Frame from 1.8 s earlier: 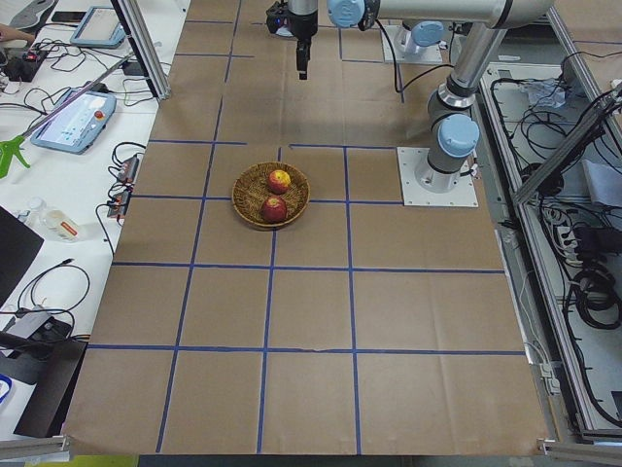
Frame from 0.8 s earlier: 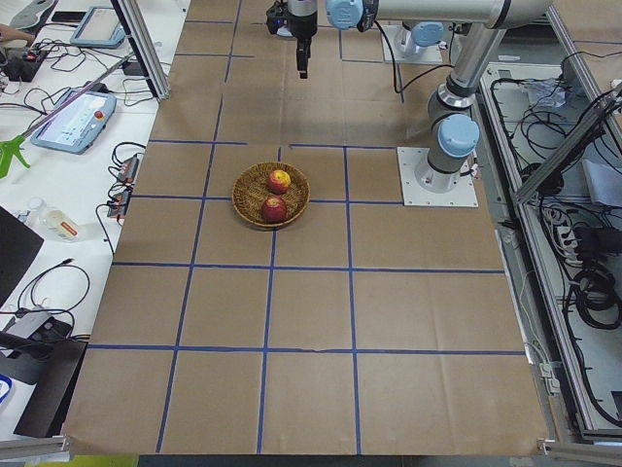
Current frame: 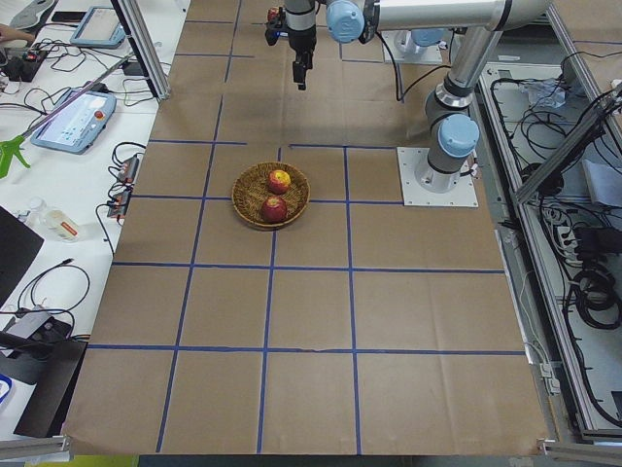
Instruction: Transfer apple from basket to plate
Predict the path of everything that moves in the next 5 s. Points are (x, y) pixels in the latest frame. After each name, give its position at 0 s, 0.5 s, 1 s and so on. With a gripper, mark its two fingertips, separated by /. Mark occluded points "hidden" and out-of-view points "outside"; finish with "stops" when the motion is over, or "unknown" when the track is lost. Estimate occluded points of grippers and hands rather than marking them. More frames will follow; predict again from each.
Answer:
red-yellow apple: (279, 181) (279, 181) (279, 181) (279, 181) (279, 181) (279, 182) (278, 178) (274, 161) (277, 126) (280, 91) (280, 91)
robot's left gripper: (303, 89)/(309, 70) (288, 124)/(298, 104) (270, 165)/(282, 146) (271, 183)/(282, 163) (273, 188)/(284, 168) (275, 192)/(285, 172) (277, 192)/(284, 177) (267, 172)/(273, 161) (272, 129)/(276, 118) (279, 102)/(282, 93) (280, 98)/(282, 89)

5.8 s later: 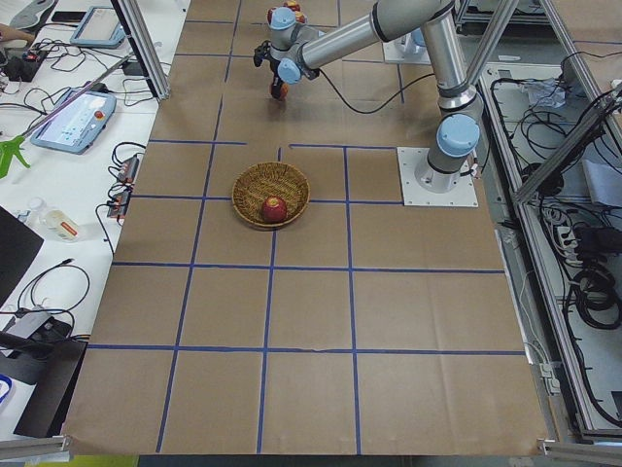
robot's left gripper: (277, 98)/(280, 89) (277, 99)/(282, 85) (277, 91)/(282, 76) (283, 79)/(289, 63) (299, 74)/(303, 56) (301, 75)/(303, 56) (293, 80)/(296, 62) (287, 76)/(290, 58) (288, 80)/(291, 62) (290, 81)/(293, 63) (294, 83)/(297, 65)
robot's right gripper: outside outside outside outside outside outside (289, 11)/outside (276, 55)/(279, 40) (274, 88)/(276, 73) (276, 95)/(278, 79) (276, 97)/(278, 83)

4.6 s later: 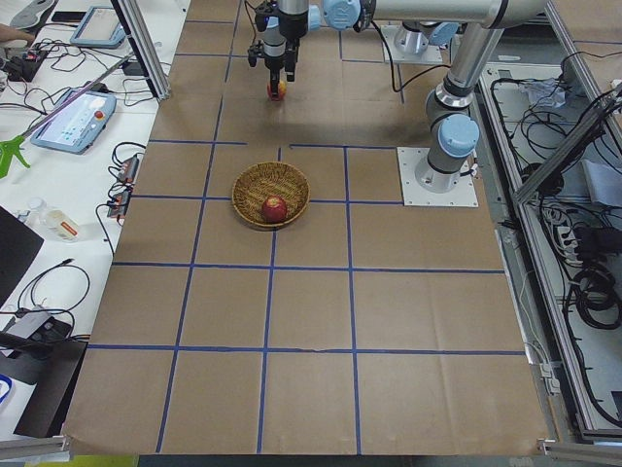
red-yellow apple: (276, 90) (277, 88) (274, 74) (271, 62) hidden hidden hidden hidden hidden hidden hidden
robot's right gripper: (277, 96)/(278, 80) (276, 97)/(278, 83) (274, 93)/(275, 84) (271, 65)/(273, 56) (274, 20)/(275, 11) outside (291, 0)/outside (292, 6)/outside (292, 7)/outside outside outside

